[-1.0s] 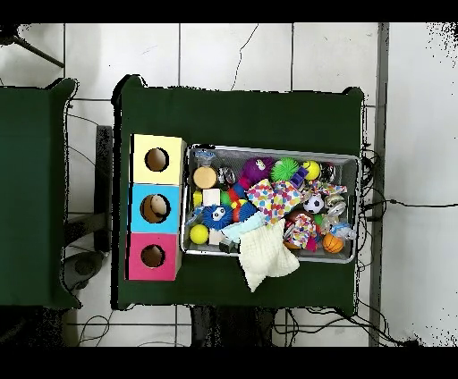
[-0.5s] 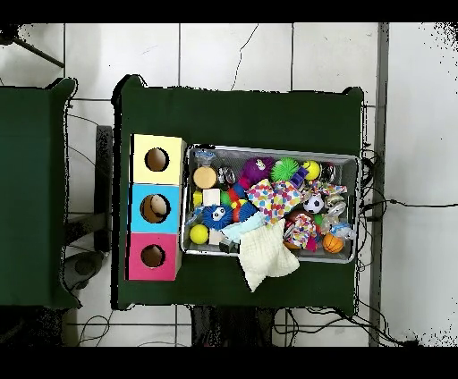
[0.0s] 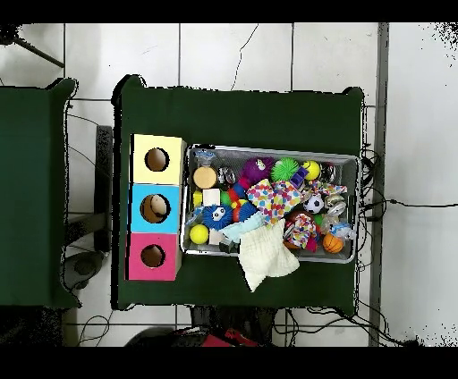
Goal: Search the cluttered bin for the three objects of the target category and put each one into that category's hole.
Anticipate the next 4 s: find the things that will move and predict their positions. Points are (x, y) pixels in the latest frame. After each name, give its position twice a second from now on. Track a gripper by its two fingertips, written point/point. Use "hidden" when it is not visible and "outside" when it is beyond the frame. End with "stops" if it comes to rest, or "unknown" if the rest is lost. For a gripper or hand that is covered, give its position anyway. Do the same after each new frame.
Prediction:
gripper: (239, 315)/(251, 322) (275, 311)/(286, 318) (301, 328)/(313, 336) (308, 344)/(320, 352) (312, 354)/(325, 362) (314, 359)/(327, 367) (311, 360)/(325, 367) (305, 358)/(320, 362) (283, 337)/(298, 339)

